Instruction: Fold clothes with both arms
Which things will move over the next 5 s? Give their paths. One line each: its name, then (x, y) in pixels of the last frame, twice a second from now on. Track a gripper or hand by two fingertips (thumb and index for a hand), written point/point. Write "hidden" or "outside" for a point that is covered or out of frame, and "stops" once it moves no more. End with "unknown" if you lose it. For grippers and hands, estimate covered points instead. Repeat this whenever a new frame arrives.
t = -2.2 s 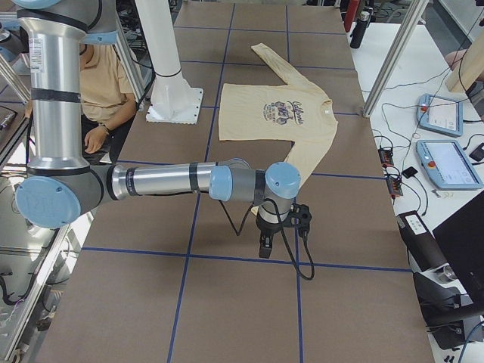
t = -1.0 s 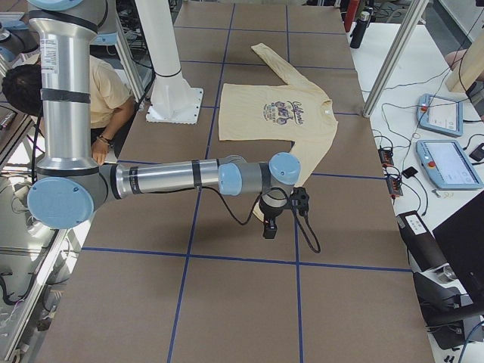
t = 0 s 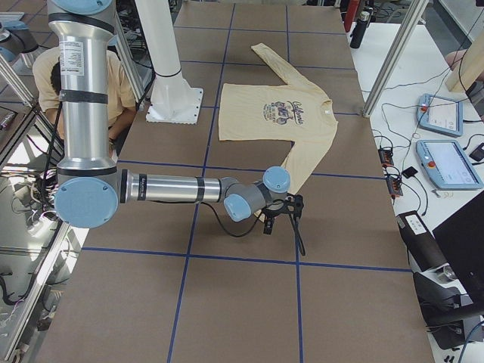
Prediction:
robot's right gripper: (271, 211)/(268, 231) (269, 214)/(266, 232) (270, 216)/(267, 233) (274, 213)/(269, 231) (273, 214)/(268, 230) (272, 213)/(266, 229) (270, 213)/(265, 228) (269, 216)/(265, 228) (268, 217)/(265, 227) (267, 220)/(267, 220) (271, 208)/(271, 208)

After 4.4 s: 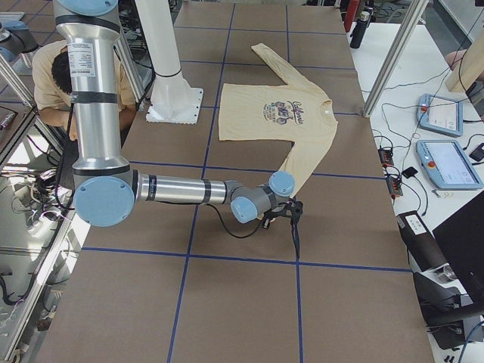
cream long-sleeve printed shirt: (281, 118) (281, 117) (281, 116) (280, 114) (279, 111) (279, 108) stops
hand on the left: outside outside outside (84, 139)/(80, 142) (88, 138)/(84, 142) (86, 136)/(82, 140) (80, 133)/(76, 137) (68, 110)/(63, 112) (53, 79)/(48, 76) stops
robot's left gripper: outside outside outside outside outside outside outside outside outside outside (270, 5)/(266, 8)
robot's right gripper: (267, 220)/(266, 221) (270, 211)/(270, 212) (286, 179)/(286, 180) (300, 129)/(300, 129) (305, 95)/(305, 96) (307, 75)/(307, 75) (300, 65)/(300, 65) (292, 68)/(292, 68) (293, 64)/(293, 65) (301, 49)/(297, 62) (302, 61)/(297, 76)

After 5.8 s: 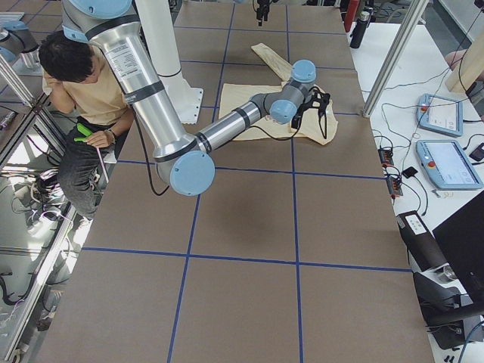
hand on the left: (54, 78)/(48, 74) (55, 79)/(49, 75) (55, 80)/(49, 75) (55, 80)/(49, 76) (55, 80)/(49, 76) (54, 101)/(54, 100) (53, 124)/(60, 128) (64, 128)/(67, 134) (75, 125)/(71, 133) (72, 129)/(68, 138) (73, 129)/(70, 138)
robot's left gripper: (266, 21)/(260, 26) (266, 29)/(262, 34) (265, 36)/(262, 40) (263, 42)/(260, 44) (262, 43)/(260, 45) (263, 44)/(261, 46) (263, 44)/(262, 46) (263, 45)/(263, 45) (270, 44)/(270, 44) (281, 59)/(281, 59) (292, 77)/(292, 77)
robot's right gripper: (303, 106)/(296, 124) (301, 128)/(296, 146) (300, 133)/(295, 152) (300, 133)/(295, 152) (300, 132)/(295, 151) (299, 131)/(294, 150) (298, 131)/(293, 150) (298, 131)/(292, 150) (299, 140)/(294, 160) (301, 156)/(297, 177) (303, 162)/(299, 183)

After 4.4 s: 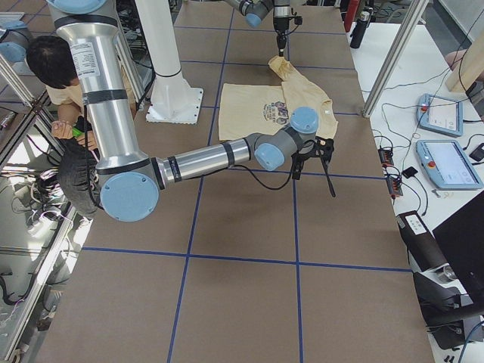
green-handled reacher stick: (94, 153) (93, 152) (93, 152) (92, 151) (92, 152) (91, 153) (91, 153) (91, 154) (92, 155) (94, 146) (97, 137)
hand on the left: (72, 129)/(68, 138) (73, 129)/(69, 138) (74, 129)/(71, 138) (76, 129)/(72, 138) (76, 129)/(72, 138) (75, 130)/(70, 138) (74, 130)/(69, 138) (76, 147)/(71, 153) (77, 164)/(73, 169) stops
hand on the right: (80, 136)/(77, 141) (82, 137)/(80, 143) (84, 139)/(82, 144) (83, 137)/(80, 143) (79, 135)/(76, 140) (78, 134)/(74, 140) (76, 132)/(71, 139) (75, 135)/(70, 141) (73, 137)/(69, 143) (77, 125)/(74, 130) (82, 113)/(79, 118)
robot's left gripper: (280, 55)/(280, 56) (289, 74)/(289, 74) (302, 83)/(302, 83) (303, 91)/(303, 91) (302, 103)/(302, 103) (303, 109)/(303, 109) (300, 104)/(304, 106) (291, 90)/(294, 91) (284, 71)/(284, 73) (281, 64)/(281, 66) (281, 64)/(281, 65)
robot's right gripper: (301, 154)/(296, 174) (303, 162)/(299, 183) (304, 164)/(300, 185) (305, 166)/(301, 186) (305, 166)/(301, 186) (305, 165)/(301, 186) (304, 159)/(300, 179) (292, 137)/(284, 154) (259, 129)/(248, 143) (236, 131)/(225, 143) (231, 132)/(219, 143)

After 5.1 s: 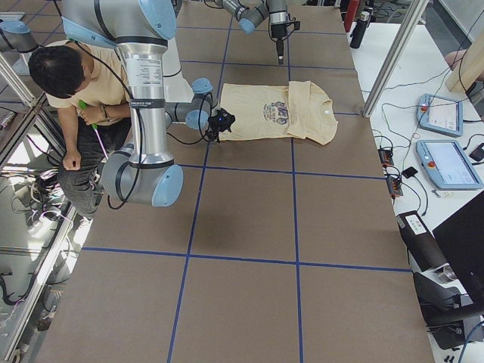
green-handled reacher stick: (98, 135) (96, 137) (94, 139) (94, 140) (95, 140) (95, 140) (99, 145) (103, 151) (103, 158) (95, 169) (89, 180)
hand on the right: (82, 110)/(79, 116) (80, 112)/(78, 118) (78, 115)/(77, 121) (79, 115)/(77, 122) (79, 116)/(77, 123) (80, 117)/(77, 123) (86, 122)/(83, 128) (93, 127)/(89, 133) (96, 132)/(92, 137) (92, 135)/(87, 140) (88, 138)/(82, 143)
robot's left gripper: (281, 64)/(281, 65) (281, 64)/(281, 65) (281, 64)/(281, 66) (281, 64)/(281, 66) (281, 64)/(281, 66) (279, 65)/(281, 67) (253, 68)/(257, 70) (230, 72)/(233, 76) (227, 77)/(229, 81) (224, 81)/(226, 85) (224, 83)/(225, 86)
robot's right gripper: (230, 132)/(219, 142) (229, 134)/(219, 143) (227, 134)/(217, 142) (226, 134)/(217, 142) (223, 137)/(221, 139) (220, 134)/(220, 134) (217, 133)/(217, 134) stops

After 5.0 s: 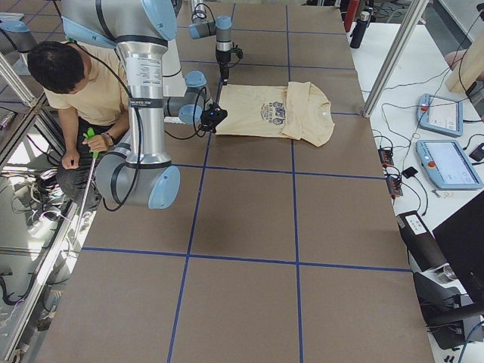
cream long-sleeve printed shirt: (275, 111) (275, 111) (275, 111) (273, 110) (271, 109) (276, 110) (283, 111) (289, 112) (293, 112) (296, 111) (299, 111)
robot's left gripper: (224, 83)/(225, 86) (224, 84)/(225, 87) (224, 85)/(224, 86) (224, 82)/(224, 82) (222, 72)/(222, 72) (231, 66)/(231, 66) (251, 63)/(251, 63) (270, 63)/(270, 63) (284, 62)/(284, 62) (298, 63)/(298, 63) (308, 72)/(309, 72)
robot's right gripper: (215, 132)/(214, 132) (215, 132)/(214, 132) (215, 132)/(214, 132) (214, 131)/(214, 131) (212, 127)/(212, 127) (222, 124)/(222, 124) (248, 116)/(248, 116) (275, 119)/(275, 120) (299, 122)/(299, 122) (313, 124)/(313, 124) (318, 131)/(317, 131)

